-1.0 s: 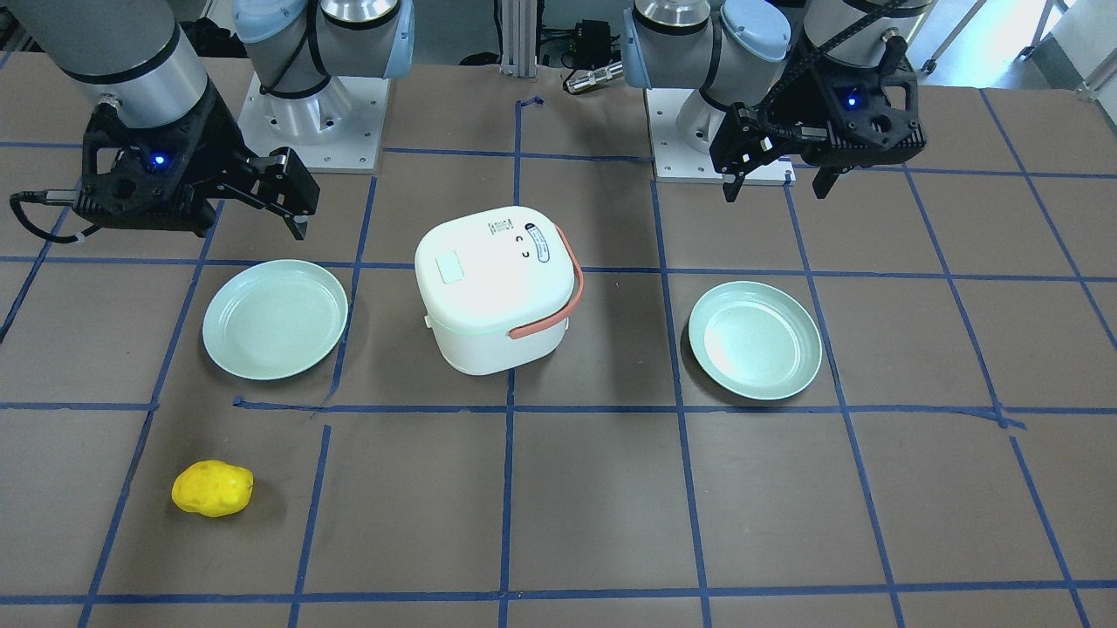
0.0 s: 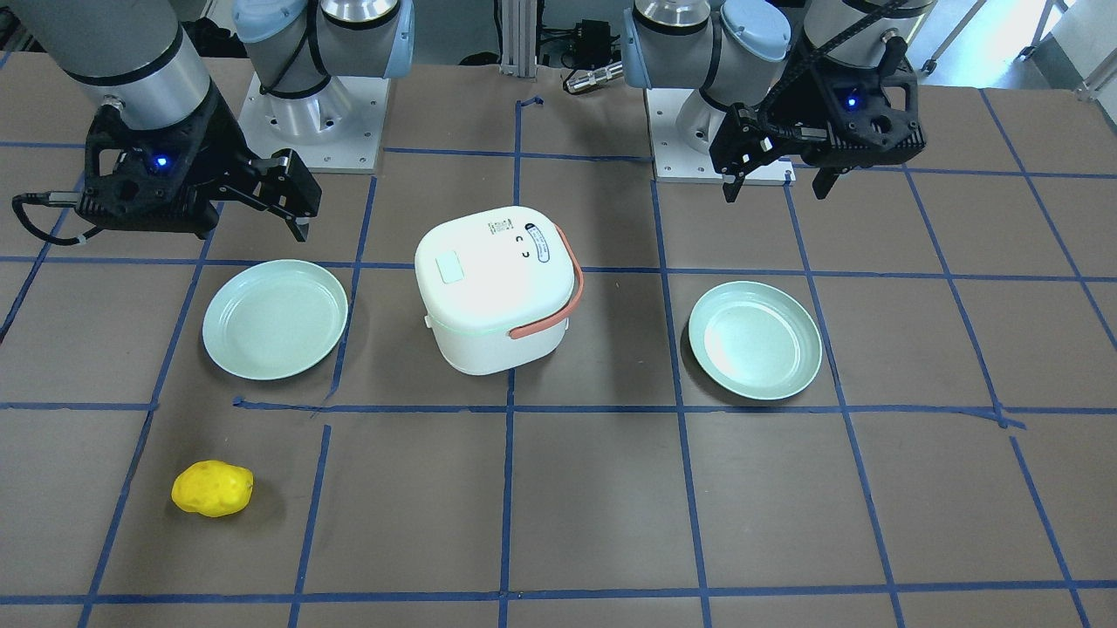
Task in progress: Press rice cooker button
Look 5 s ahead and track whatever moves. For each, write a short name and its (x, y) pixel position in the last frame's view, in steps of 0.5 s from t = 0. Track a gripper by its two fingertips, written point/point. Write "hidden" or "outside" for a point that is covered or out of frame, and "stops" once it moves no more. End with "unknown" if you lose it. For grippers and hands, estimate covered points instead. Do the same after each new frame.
robot's right gripper: (299, 224)/(209, 220) (297, 226)/(208, 221) (303, 228)/(218, 224) (343, 230)/(325, 230) (398, 236)/(398, 236) (420, 250)/(420, 250) (431, 252)/(431, 252) (432, 254)/(432, 254) stops

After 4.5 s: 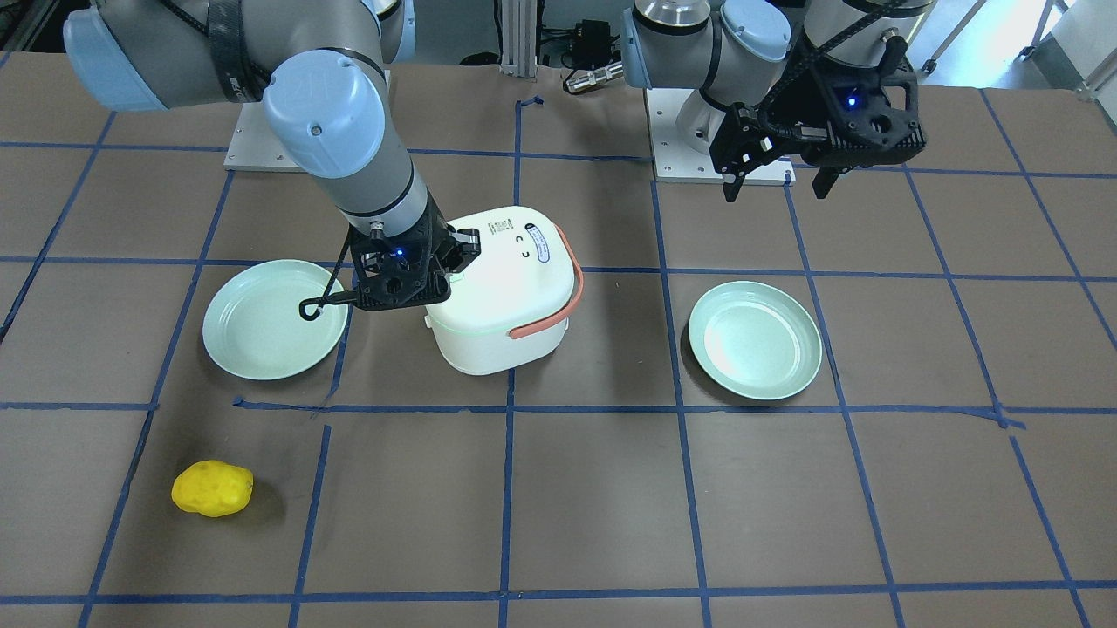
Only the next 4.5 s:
white rice cooker lid: (496, 263) (496, 263) (496, 263) (496, 263) (497, 262) (512, 240) (540, 214) (557, 199) stops
robot's right gripper: (434, 260)/(434, 260) (440, 259)/(440, 259) (440, 254)/(440, 254) (440, 253)/(440, 253) (448, 249)/(448, 249) (477, 213)/(448, 214) (460, 201)/(376, 198) (376, 221)/(286, 215) (273, 238)/(176, 235) (219, 240)/(121, 240)

